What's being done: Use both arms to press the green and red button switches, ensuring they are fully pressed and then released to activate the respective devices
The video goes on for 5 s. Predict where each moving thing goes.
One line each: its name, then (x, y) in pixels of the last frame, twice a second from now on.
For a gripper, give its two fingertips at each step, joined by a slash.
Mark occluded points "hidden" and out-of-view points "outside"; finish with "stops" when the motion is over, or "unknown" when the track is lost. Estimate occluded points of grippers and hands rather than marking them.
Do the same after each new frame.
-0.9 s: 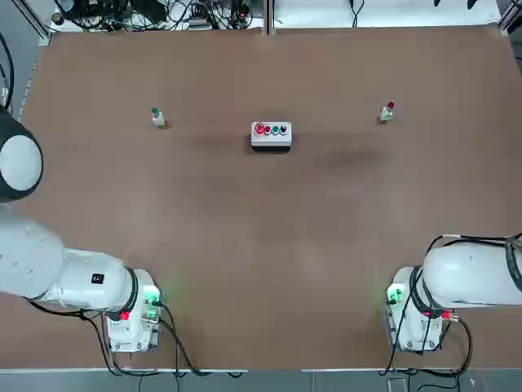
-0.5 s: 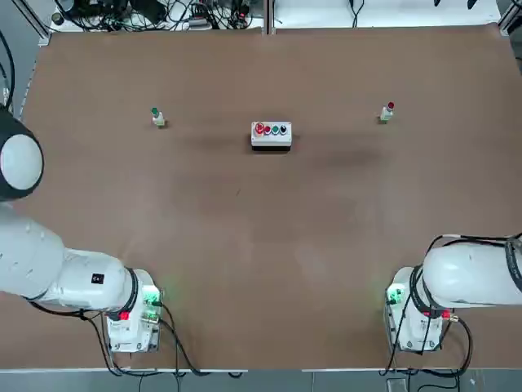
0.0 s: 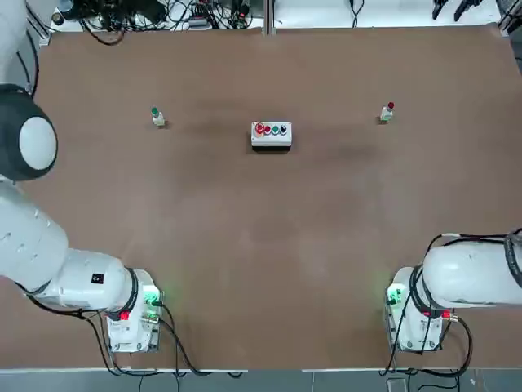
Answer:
left gripper: (108, 29)/(128, 27) (135, 60)/(140, 59) (146, 87)/(149, 87) (149, 101)/(153, 101) (153, 113)/(157, 113) stops
right gripper: (434, 20)/(455, 20) (425, 39)/(430, 40) (413, 59)/(416, 60) (405, 82)/(409, 82) (398, 92)/(401, 93) (392, 103)/(395, 104) (390, 106)/(393, 107) (392, 104)/(395, 105) (394, 102)/(397, 103) (390, 105)/(393, 106) (392, 101)/(395, 102)

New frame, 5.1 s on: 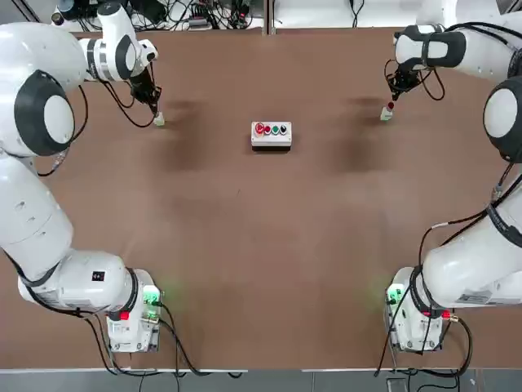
left gripper: (154, 114)/(157, 114) (154, 114)/(157, 114) (154, 114)/(157, 114) (154, 114)/(157, 114) (154, 114)/(157, 114) (153, 113)/(157, 113) (146, 87)/(149, 87) (117, 47)/(140, 47) (101, 26)/(133, 25) (94, 11)/(126, 10) outside
right gripper: (392, 100)/(396, 100) (390, 105)/(393, 105) (389, 106)/(392, 107) (388, 107)/(391, 108) (388, 107)/(391, 108) (388, 107)/(391, 108) (389, 106)/(392, 107) (394, 98)/(397, 99) (394, 80)/(411, 81) (409, 58)/(436, 57) (431, 32)/(463, 31)

